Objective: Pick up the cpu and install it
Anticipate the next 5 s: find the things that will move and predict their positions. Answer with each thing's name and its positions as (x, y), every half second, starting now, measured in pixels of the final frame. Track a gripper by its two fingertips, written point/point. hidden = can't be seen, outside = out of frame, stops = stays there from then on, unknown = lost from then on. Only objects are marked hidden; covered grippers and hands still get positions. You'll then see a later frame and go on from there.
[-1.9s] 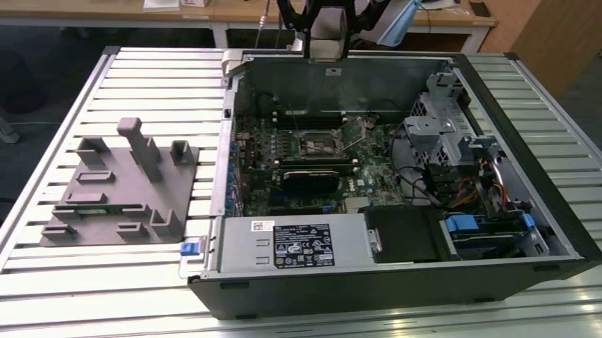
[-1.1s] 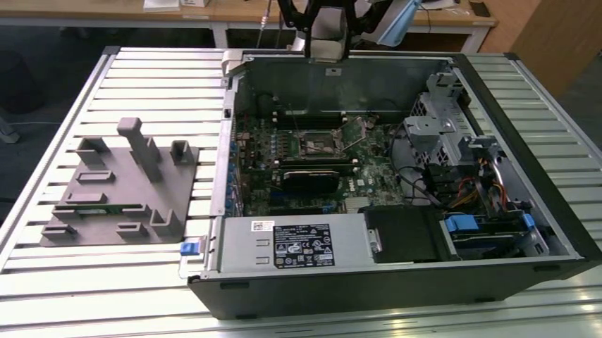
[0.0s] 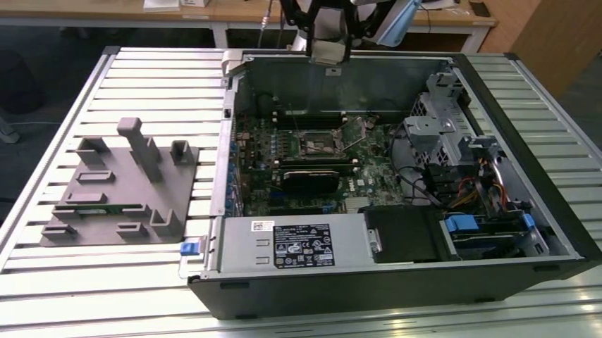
silver CPU chip: (327, 52) (328, 53) (329, 53) (330, 54) (330, 56) (331, 57) (332, 57) (332, 58) (333, 59) stops
gripper: (341, 72)/(311, 67) (342, 73)/(312, 67) (343, 75)/(314, 67) (343, 76)/(315, 67) (344, 77)/(316, 67) (344, 78)/(318, 67) (344, 79)/(319, 67) (344, 81)/(321, 67) (344, 82)/(322, 67) stops

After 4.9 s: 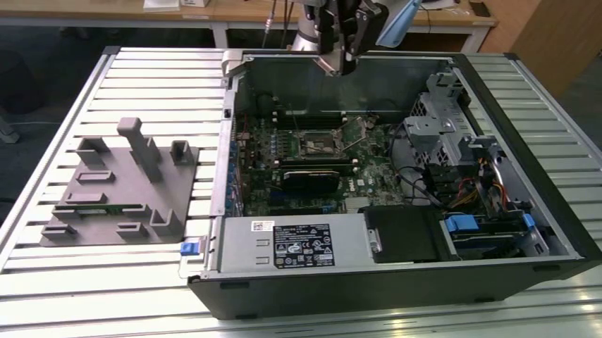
silver CPU chip: (335, 62) (335, 64) (336, 65) (336, 67) (337, 68) (336, 71) (336, 73) (335, 75) (334, 78) (333, 81) (332, 83)
gripper: (343, 86)/(325, 69) (342, 88)/(327, 70) (341, 91)/(328, 72) (340, 92)/(329, 73) (339, 93)/(330, 74) (338, 96)/(331, 76) (335, 96)/(328, 77) (334, 99)/(327, 79) (333, 100)/(327, 81) stops

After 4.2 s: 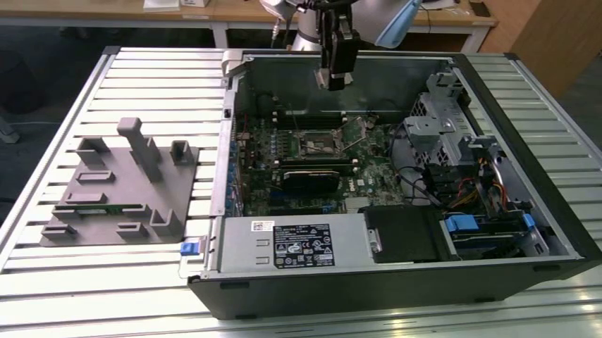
silver CPU chip: (334, 79) (333, 82) (332, 84) (331, 87) (330, 90) (330, 93) (329, 95) (328, 99) (327, 102) stops
gripper: (333, 101)/(327, 82) (332, 103)/(327, 84) (331, 105)/(327, 86) (330, 107)/(326, 88) (330, 110)/(325, 91) (329, 113)/(324, 94) (328, 115)/(324, 97) (327, 118)/(323, 100) (326, 120)/(323, 102) stops

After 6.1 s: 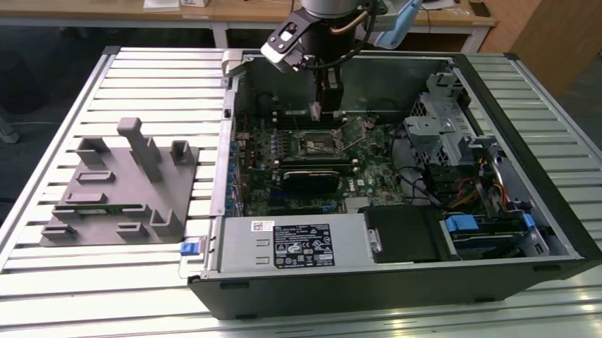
silver CPU chip: (325, 111) (325, 113) (325, 115) (325, 116) (325, 117) (325, 118) (324, 121) (324, 123) (324, 125) stops
gripper: (325, 129)/(321, 111) (325, 131)/(321, 114) (325, 132)/(321, 115) (325, 133)/(321, 115) (324, 134)/(321, 116) (324, 135)/(320, 118) (323, 137)/(320, 120) (323, 139)/(320, 122) stops

